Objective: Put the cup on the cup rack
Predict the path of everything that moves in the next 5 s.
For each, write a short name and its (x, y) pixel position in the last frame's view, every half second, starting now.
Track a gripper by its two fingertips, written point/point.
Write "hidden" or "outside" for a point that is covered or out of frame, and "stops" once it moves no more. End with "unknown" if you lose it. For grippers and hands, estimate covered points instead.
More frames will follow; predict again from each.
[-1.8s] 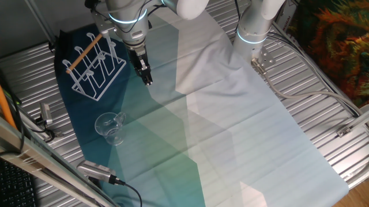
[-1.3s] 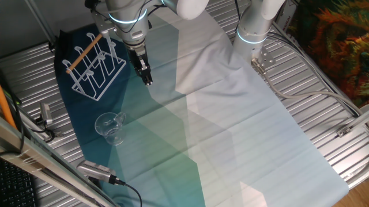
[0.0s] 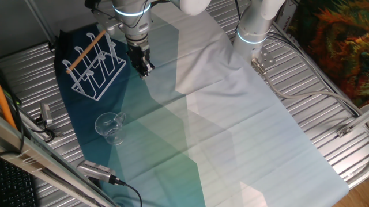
gripper: (144, 79)/(140, 76) (142, 77)/(142, 77) (142, 77)/(142, 77) (137, 79)/(137, 79) (132, 83)/(132, 83) (128, 88)/(128, 88) (125, 95)/(125, 95) (123, 99)/(123, 99) (119, 103)/(119, 103) (119, 105)/(119, 105) (116, 109)/(116, 109)

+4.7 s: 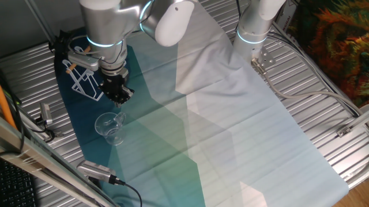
gripper: (118, 107)/(118, 107) (116, 110)/(116, 110) (116, 110)/(116, 110) (120, 112)/(113, 110) (121, 113)/(112, 110) (123, 115)/(114, 112) (123, 116)/(115, 113) (121, 116)/(117, 114) (123, 116)/(115, 114) stops

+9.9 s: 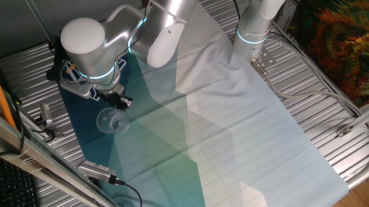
clear glass cup: (112, 121) (116, 112) (122, 100) (123, 85) (123, 74) (120, 71) (119, 68) (119, 65) (119, 62) (116, 59) (114, 58)
gripper: (122, 109)/(118, 108) (125, 99)/(122, 98) (131, 88)/(127, 87) (131, 73)/(128, 72) (131, 62)/(127, 61) (127, 59)/(124, 58) (127, 55)/(123, 54) (127, 54)/(123, 53) (127, 50)/(123, 49) (122, 47)/(118, 45) (121, 45)/(117, 44)

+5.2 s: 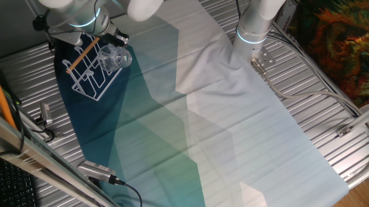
clear glass cup: (114, 58) (114, 58) (114, 59) (113, 58) (112, 58) (110, 57) (111, 57) (110, 53) (106, 45) (105, 40) (105, 40)
gripper: (121, 45)/(117, 44) (120, 46)/(117, 44) (120, 45)/(117, 44) (120, 45)/(116, 44) (120, 45)/(117, 43) (119, 46)/(116, 44) (120, 45)/(116, 43) (119, 42)/(116, 40) (114, 32)/(111, 30) (112, 27)/(109, 26) (112, 27)/(109, 25)

